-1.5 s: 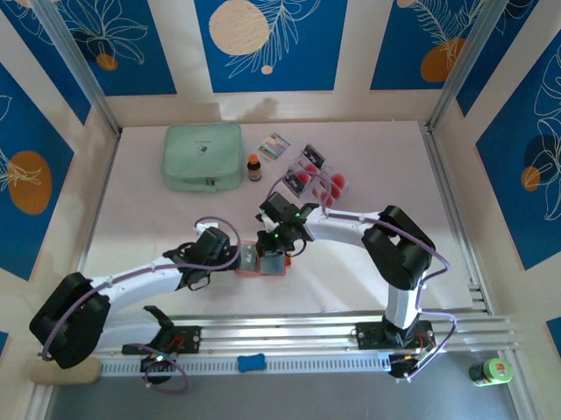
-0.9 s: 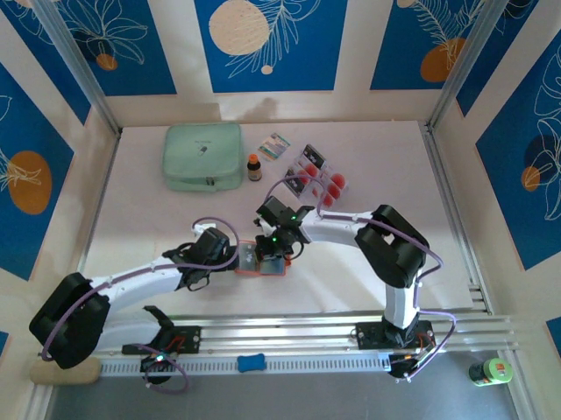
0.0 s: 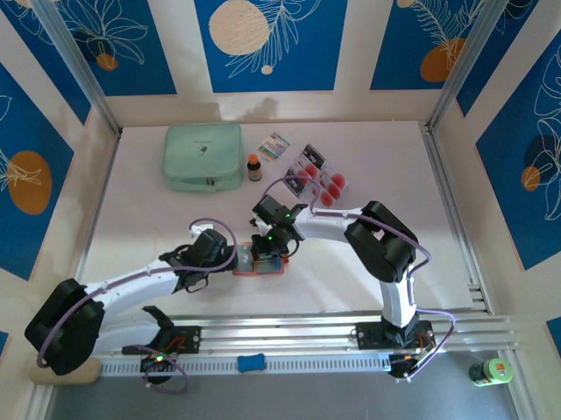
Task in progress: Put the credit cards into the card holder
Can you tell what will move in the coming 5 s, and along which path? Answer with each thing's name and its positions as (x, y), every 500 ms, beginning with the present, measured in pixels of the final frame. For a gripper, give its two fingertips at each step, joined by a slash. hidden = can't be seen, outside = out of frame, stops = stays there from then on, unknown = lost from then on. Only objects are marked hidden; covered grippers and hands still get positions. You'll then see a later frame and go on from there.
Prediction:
robot's left gripper: (198, 257)/(228, 253) (199, 253)/(229, 248) (206, 242)/(236, 238) (226, 233)/(257, 233) (234, 242)/(264, 244) (233, 248)/(262, 250) (232, 250)/(259, 253) stops
robot's right gripper: (257, 259)/(257, 259) (257, 259)/(257, 259) (261, 244)/(261, 244) (275, 235)/(275, 235) (275, 241)/(275, 241) (273, 247)/(273, 247) (270, 247)/(270, 247) (270, 248)/(277, 248) (269, 248)/(274, 248) (267, 248)/(272, 249) (265, 246)/(268, 247)

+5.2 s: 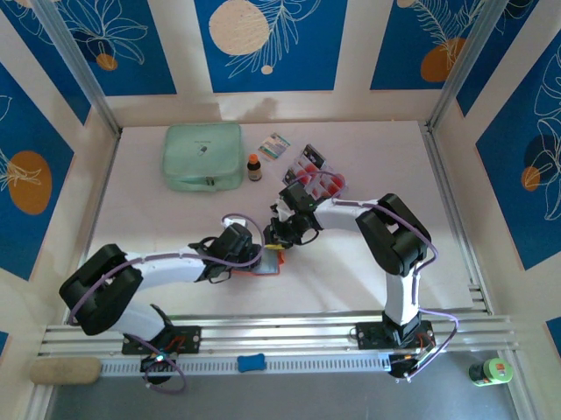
robot's left gripper: (232, 250)/(255, 252) (231, 250)/(257, 252) (224, 236)/(253, 236) (206, 239)/(235, 236) (206, 244)/(235, 241) (216, 251)/(244, 249) (215, 255)/(244, 253) (217, 249)/(245, 248) stops
robot's right gripper: (264, 244)/(270, 246) (263, 245)/(268, 246) (255, 243)/(264, 246) (235, 244)/(247, 247) (235, 247)/(247, 250) (250, 233)/(261, 238) (271, 236)/(284, 237) (287, 251)/(301, 251) (302, 203)/(315, 203) (320, 184)/(327, 182) (322, 189)/(328, 187)

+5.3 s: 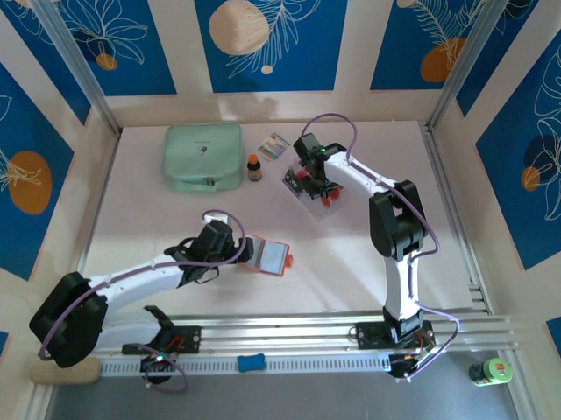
red and white credit card: (325, 199) (324, 200) (323, 200) (322, 196) (325, 196) (332, 211) (330, 213) (322, 223) (309, 231) (296, 240) (284, 249)
robot's left gripper: (218, 246)/(247, 245) (218, 246)/(247, 244) (218, 246)/(247, 245) (220, 245)/(249, 244) (230, 237)/(259, 238) (237, 243)/(266, 246) (243, 253)/(273, 257) (241, 251)/(271, 255) (230, 235)/(262, 240) (228, 237)/(258, 246) (221, 245)/(251, 253)
robot's right gripper: (322, 191)/(325, 189) (322, 191)/(326, 189) (322, 190)/(323, 190) (321, 187)/(321, 187) (322, 184)/(322, 184) (337, 203)/(337, 203) (335, 206)/(335, 206) (327, 215)/(327, 215) (313, 223)/(313, 223) (302, 237)/(302, 237) (290, 242)/(290, 242)

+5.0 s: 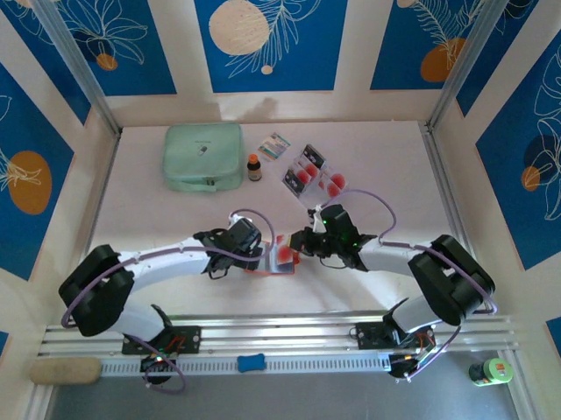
red and white credit card: (284, 249) (277, 251) (274, 250) (272, 249) (270, 252) (270, 255) (269, 256) stops
robot's left gripper: (221, 245)/(251, 253) (216, 253)/(246, 260) stops
robot's right gripper: (289, 242)/(289, 242) (283, 244)/(283, 244) (278, 242)/(278, 242) (277, 242)/(277, 242) (274, 245)/(274, 245) (275, 248)/(275, 248) (276, 250)/(276, 250) (274, 251)/(274, 251) (270, 251)/(273, 253) (271, 244)/(279, 246) (274, 251)/(274, 251)

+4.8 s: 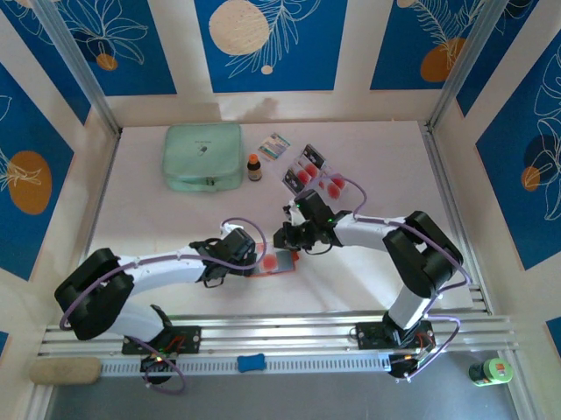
red and white credit card: (267, 257) (263, 258) (260, 258) (259, 258) (259, 259) (256, 262) (252, 264) stops
robot's left gripper: (216, 254)/(246, 260) (216, 253)/(246, 258) (207, 250)/(238, 249) (199, 261)/(231, 261) (201, 261)/(232, 261) (201, 260)/(232, 261) (202, 260)/(233, 261) (202, 260)/(233, 261) (197, 251)/(229, 249) (197, 250)/(228, 248) (201, 243)/(233, 241)
robot's right gripper: (274, 245)/(276, 245) (266, 254)/(266, 254) (268, 249)/(268, 249) (272, 251)/(272, 251) (269, 254)/(269, 254) (264, 257)/(264, 257) (261, 261)/(261, 261) (260, 261)/(260, 261) (261, 255)/(261, 255) (268, 242)/(277, 242) (287, 248)/(293, 247)

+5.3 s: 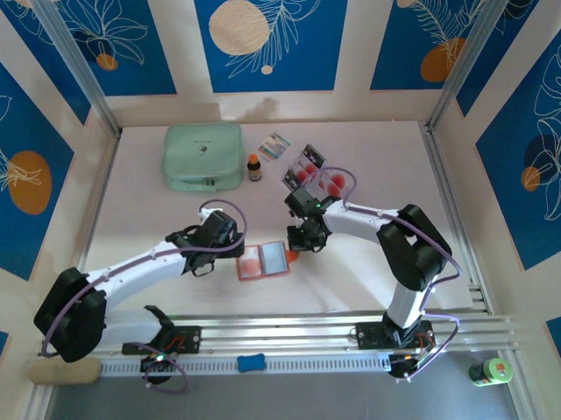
red and white credit card: (250, 262) (259, 254) stops
robot's left gripper: (203, 243)/(235, 241) (205, 244)/(236, 242) (206, 245)/(237, 244) (205, 254)/(236, 253) (208, 255)/(238, 254) (208, 255)/(239, 254) (208, 254)/(238, 254) (207, 246)/(238, 245) (233, 240)/(263, 243) (241, 246)/(271, 251) (241, 247)/(271, 252)
robot's right gripper: (298, 248)/(298, 248) (305, 249)/(313, 250) (296, 242)/(297, 242) (274, 252)/(274, 252) (270, 254)/(270, 254) (269, 256)/(269, 256) (267, 255)/(267, 255) (284, 233)/(284, 233) (295, 237)/(295, 237) (293, 243)/(293, 243) (286, 248)/(286, 248)

